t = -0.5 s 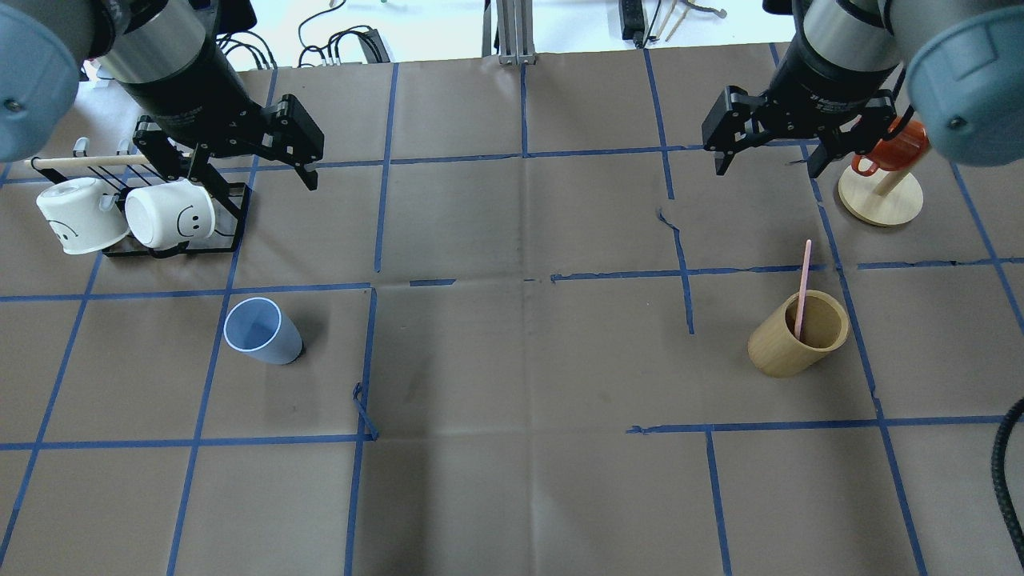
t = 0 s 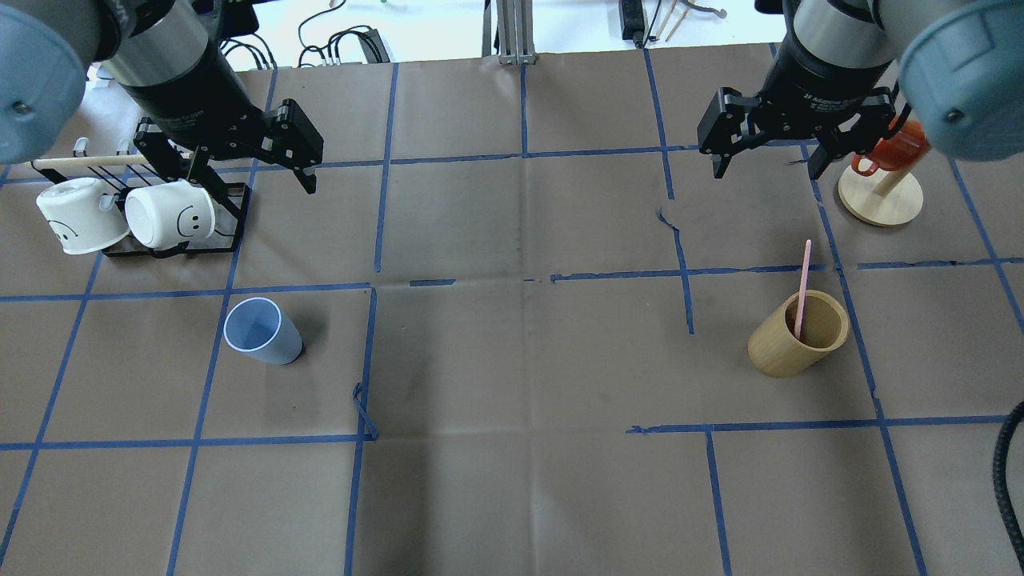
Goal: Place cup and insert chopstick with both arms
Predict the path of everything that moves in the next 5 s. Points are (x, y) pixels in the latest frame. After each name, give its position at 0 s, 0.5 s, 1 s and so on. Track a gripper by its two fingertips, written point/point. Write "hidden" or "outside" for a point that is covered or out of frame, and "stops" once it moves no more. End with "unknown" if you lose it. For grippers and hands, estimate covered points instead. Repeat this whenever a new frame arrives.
light blue cup: (262, 331) (262, 331) (262, 331) (262, 331) (267, 326) (299, 295) (378, 257) (441, 263) (503, 270) (525, 272) (525, 272)
pink chopstick: (802, 299) (802, 299) (802, 299) (802, 299) (802, 299) (801, 299) (800, 297) (823, 276) (845, 254) (797, 227) (711, 193)
robot's left gripper: (226, 193)/(308, 184) (224, 200)/(306, 194) (214, 261)/(285, 255) (250, 307)/(308, 302) (276, 311)/(301, 309) (316, 273)/(319, 273) (458, 230)/(461, 229) (522, 245)/(525, 244) (516, 242)/(540, 235) (460, 194)/(524, 174) (324, 165)/(400, 143)
robot's right gripper: (713, 168)/(795, 170) (723, 174)/(804, 173) (798, 199)/(876, 193) (781, 217)/(853, 212) (754, 240)/(820, 234) (762, 245)/(800, 242) (783, 236)/(789, 236) (812, 194)/(817, 193) (839, 158)/(845, 158) (789, 144)/(795, 144) (698, 110)/(703, 111)

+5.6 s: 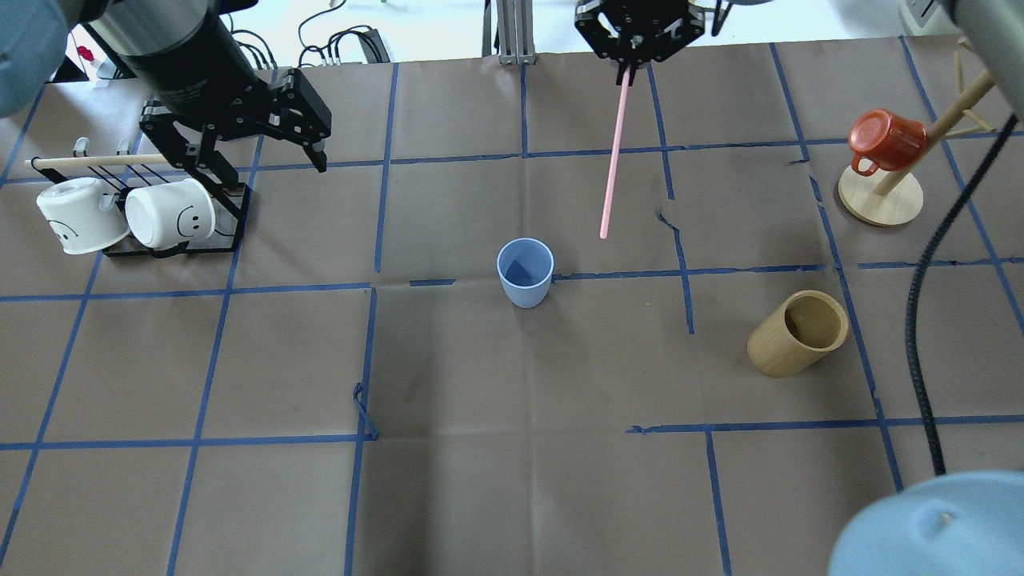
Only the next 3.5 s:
pink chopstick: (614, 150) (538, 165) (530, 201) (528, 219) (530, 228) stops
robot's left gripper: (220, 178)/(304, 164) (216, 161)/(300, 147) (217, 154)/(300, 141) stops
robot's right gripper: (574, 67)/(579, 68) (540, 92)/(544, 92) (527, 131)/(531, 132) (521, 149)/(538, 151) (525, 127)/(586, 132) (650, 122)/(730, 123) (696, 173)/(779, 177) (697, 175)/(780, 178)

